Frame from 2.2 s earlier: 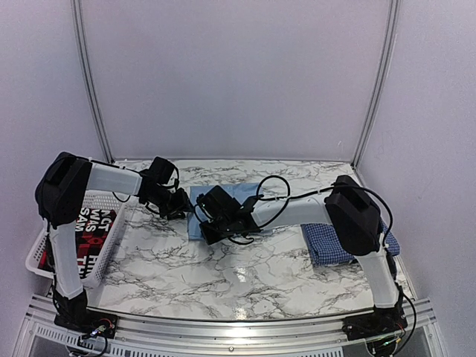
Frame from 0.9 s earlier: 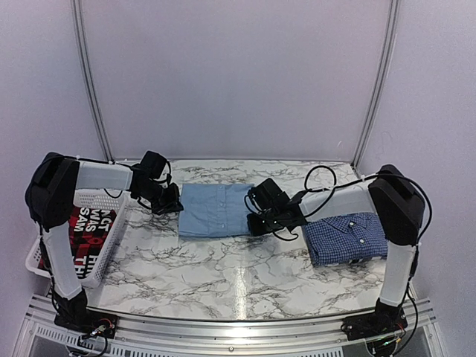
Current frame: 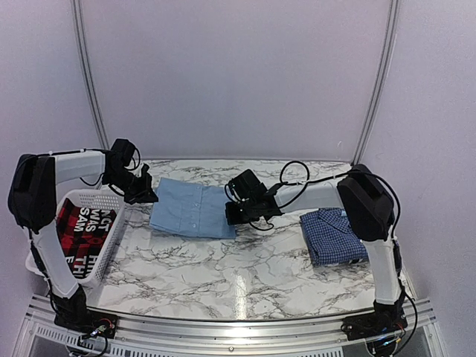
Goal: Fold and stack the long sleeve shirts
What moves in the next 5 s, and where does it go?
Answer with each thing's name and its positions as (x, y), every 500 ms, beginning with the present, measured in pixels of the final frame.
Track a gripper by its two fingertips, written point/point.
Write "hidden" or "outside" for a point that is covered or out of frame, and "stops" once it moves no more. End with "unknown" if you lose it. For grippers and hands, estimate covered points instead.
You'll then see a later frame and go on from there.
light blue shirt: (195, 209) (189, 206) (202, 206) (224, 208) (234, 208) (234, 208) (231, 215) (229, 231) (228, 240) stops
robot's left gripper: (156, 200)/(156, 200) (155, 190)/(155, 190) (164, 140)/(164, 140) (258, 205)/(275, 199) (207, 168)/(222, 162) (189, 201)/(204, 197) (197, 214)/(201, 212) (186, 244)/(192, 242) (188, 210)/(200, 206) (205, 212)/(215, 211) (208, 214)/(209, 214)
robot's right gripper: (230, 216)/(232, 216) (223, 214)/(224, 214) (203, 225)/(207, 225) (276, 201)/(289, 202) (267, 211)/(279, 212) (271, 208)/(282, 210) (265, 216)/(272, 217) (264, 237)/(271, 238) (259, 211)/(269, 212) (243, 212)/(253, 212) (240, 213)/(246, 213)

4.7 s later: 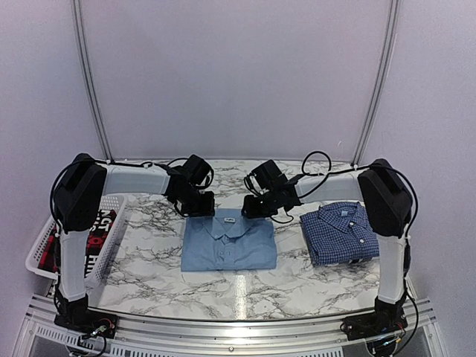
light blue shirt: (228, 240) (228, 240) (228, 234) (228, 235) (228, 235) (228, 235) (220, 232) (204, 227) (191, 223) stops
dark blue checked shirt: (349, 235) (349, 235) (349, 235) (349, 235) (349, 235) (349, 235) (349, 235) (349, 235) (349, 235) (349, 235) (337, 234)
robot's left gripper: (206, 214)/(213, 213) (208, 214)/(208, 214) (205, 202)/(205, 202) (193, 207)/(205, 207) (171, 210)/(191, 205) (178, 237)/(188, 234) (180, 227)/(180, 227) (147, 219)/(163, 216) (153, 189)/(179, 185) (174, 199)/(200, 197) (175, 201)/(201, 199)
robot's right gripper: (242, 213)/(251, 213) (244, 213)/(244, 213) (241, 200)/(241, 200) (237, 206)/(249, 204) (264, 204)/(286, 203) (288, 217)/(310, 215) (295, 218)/(318, 216) (303, 224)/(327, 222) (325, 217)/(349, 220) (357, 207)/(379, 220) (352, 215)/(370, 232)

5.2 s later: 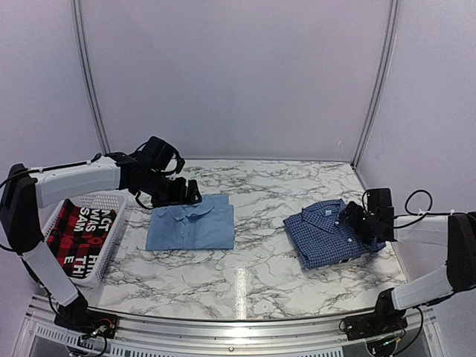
dark blue checked shirt: (332, 234) (305, 240) (299, 242) (298, 245) (297, 247) (296, 249) (296, 249) (291, 224) (289, 217) stops
robot's left gripper: (175, 202)/(201, 200) (174, 209)/(200, 206) (174, 211)/(200, 209) (174, 211)/(200, 209) (174, 211)/(200, 209) (173, 210)/(198, 207) (172, 211)/(197, 208) (155, 210)/(180, 204) (145, 213)/(168, 207) (147, 216)/(163, 212) (148, 223)/(160, 221)
robot's right gripper: (341, 213)/(359, 230) (310, 218)/(328, 237) (303, 224)/(330, 232) (295, 258)/(325, 258) (291, 275)/(322, 273) (296, 291)/(327, 286) (290, 291)/(321, 290) (285, 255)/(314, 256) (262, 256)/(290, 254) (217, 222)/(237, 222) (226, 222)/(241, 223)

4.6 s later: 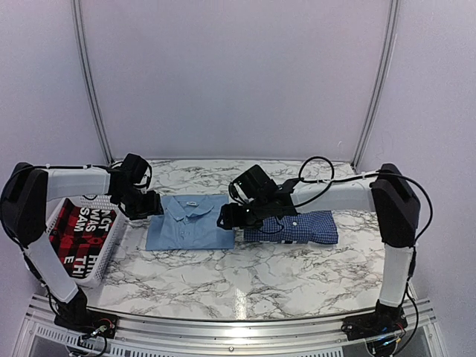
light blue shirt: (191, 223) (191, 222) (190, 222) (192, 210) (203, 192) (253, 182) (292, 198) (296, 204) stops
robot's left gripper: (147, 216)/(162, 213) (148, 224)/(160, 222) (152, 223)/(160, 222) (159, 218)/(159, 218) (175, 178)/(175, 178) (226, 171)/(226, 171) (265, 191)/(265, 191) (259, 200)/(261, 200) (235, 204)/(259, 196) (212, 182)/(238, 173) (206, 192)/(232, 185)
robot's right gripper: (219, 223)/(238, 224) (226, 221)/(240, 222) (222, 219)/(231, 220) (225, 210)/(225, 210) (233, 182)/(233, 182) (288, 176)/(288, 176) (330, 188)/(330, 188) (329, 195)/(339, 196) (323, 192)/(347, 194) (317, 228)/(345, 231) (337, 205)/(355, 220)

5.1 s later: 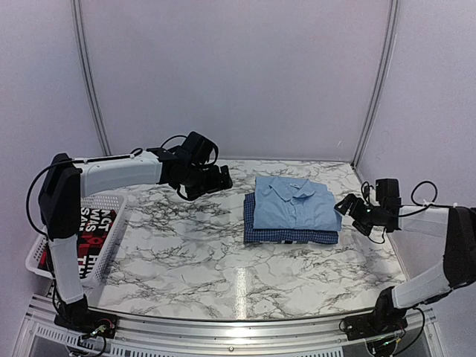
light blue shirt: (295, 205) (295, 205) (290, 205) (254, 199) (210, 182) (188, 171) (183, 169) (184, 169) (187, 163) stops
dark blue checked shirt: (289, 216) (289, 216) (285, 217) (250, 212) (206, 194) (184, 182) (180, 180) (181, 180) (184, 175) (182, 174) (180, 174)
robot's left gripper: (205, 192)/(231, 184) (196, 193)/(222, 185) (192, 193)/(218, 185) (175, 186)/(200, 175) (149, 185)/(173, 173) (143, 186)/(165, 174) (160, 210)/(181, 198) (176, 209)/(195, 196) (186, 197)/(203, 184) (179, 193)/(196, 180) (183, 185)/(202, 174)
robot's right gripper: (335, 206)/(352, 222) (326, 203)/(338, 218) (309, 208)/(321, 223) (269, 209)/(282, 226) (223, 186)/(234, 202) (199, 169)/(207, 183) (212, 174)/(224, 187) (228, 154)/(243, 167) (238, 159)/(255, 170) (249, 163)/(268, 172) (264, 164)/(286, 170)

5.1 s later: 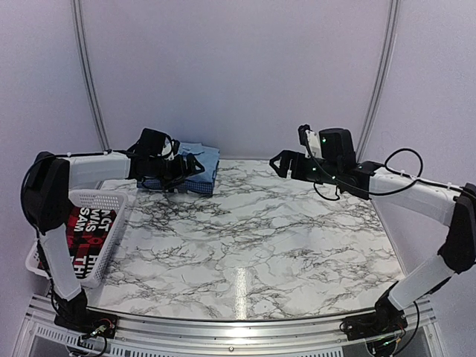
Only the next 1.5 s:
robot's left gripper: (184, 181)/(204, 170) (168, 173)/(192, 169) (144, 181)/(168, 177) (142, 179)/(167, 175)
robot's right gripper: (271, 162)/(294, 167) (305, 163)/(330, 165) (324, 168)/(350, 170) (327, 174)/(354, 177)

